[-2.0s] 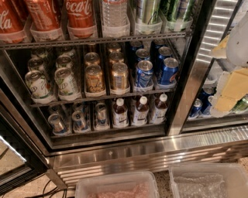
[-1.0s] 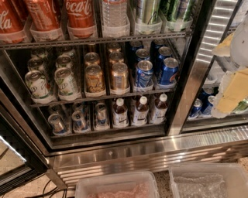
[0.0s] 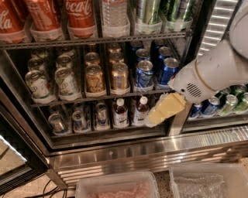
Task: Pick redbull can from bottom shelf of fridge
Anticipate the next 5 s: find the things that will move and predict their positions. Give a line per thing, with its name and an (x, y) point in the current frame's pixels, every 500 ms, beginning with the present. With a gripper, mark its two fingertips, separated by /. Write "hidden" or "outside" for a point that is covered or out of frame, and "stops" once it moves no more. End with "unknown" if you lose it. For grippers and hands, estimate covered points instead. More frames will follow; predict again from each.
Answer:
robot gripper: (148, 124)/(169, 83) (133, 118)/(164, 89) (133, 115)/(165, 88) (113, 124)/(145, 101) (94, 133)/(126, 114) (80, 139)/(112, 123) (77, 140)/(108, 124) (76, 141)/(107, 127) (79, 150)/(108, 137) (75, 154)/(107, 141) (58, 152)/(99, 134)

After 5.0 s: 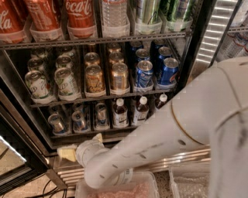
robot gripper: (58, 152)/(99, 134) (57, 142)/(98, 133) (57, 138)/(99, 133) (59, 137)/(99, 134) (60, 136)/(100, 135) (64, 132)/(101, 131) (69, 128)/(102, 128) (67, 127)/(100, 127) (65, 126)/(97, 125) (67, 125)/(97, 124) (69, 124)/(98, 123)

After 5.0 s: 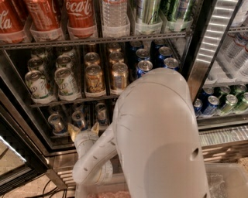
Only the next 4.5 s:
blue and silver Red Bull can: (80, 121) (81, 121) (82, 120) (84, 119) (85, 119) (84, 118) (81, 116) (82, 117) (84, 121) (87, 124)
robot gripper: (69, 124)/(98, 123) (72, 122)/(98, 121) (74, 121)/(96, 120) (76, 120)/(93, 120) (77, 120)/(93, 120) (75, 117)/(92, 117) (72, 115)/(90, 115) (72, 118)/(89, 118) (75, 122)/(92, 120) (79, 125)/(96, 121)

